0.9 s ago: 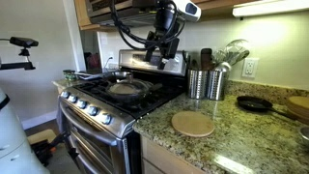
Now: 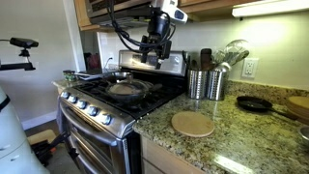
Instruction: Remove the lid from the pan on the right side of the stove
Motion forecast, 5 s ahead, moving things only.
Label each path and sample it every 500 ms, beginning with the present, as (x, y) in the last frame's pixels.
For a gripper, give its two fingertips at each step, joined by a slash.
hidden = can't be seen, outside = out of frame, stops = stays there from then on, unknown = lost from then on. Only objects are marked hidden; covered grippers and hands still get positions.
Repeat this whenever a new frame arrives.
shiny metal pan lid: (128, 87) (128, 87) (128, 87) (128, 87) (128, 87) (128, 87) (128, 87) (131, 85) (138, 78) (146, 70) (158, 67)
gripper: (158, 69)/(145, 63) (148, 73)/(134, 69) (138, 74)/(125, 71) (134, 75)/(121, 73) (133, 75)/(120, 73) (137, 79)/(125, 77) (137, 81)/(127, 79) (133, 80)/(127, 79) (135, 74)/(129, 73) (142, 61)/(136, 60) (159, 58)/(153, 57)

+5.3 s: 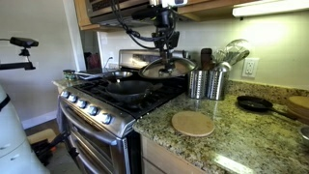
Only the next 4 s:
shiny metal pan lid: (168, 68) (192, 76) (200, 92) (201, 107) (199, 117) (197, 123) (197, 125) stops
gripper: (171, 58)/(164, 57) (193, 65)/(185, 63) (204, 82)/(197, 79) (203, 98)/(197, 94) (199, 106)/(193, 102) (199, 116)/(193, 111) (199, 115)/(192, 110) (201, 105)/(189, 97) (197, 84)/(184, 78)

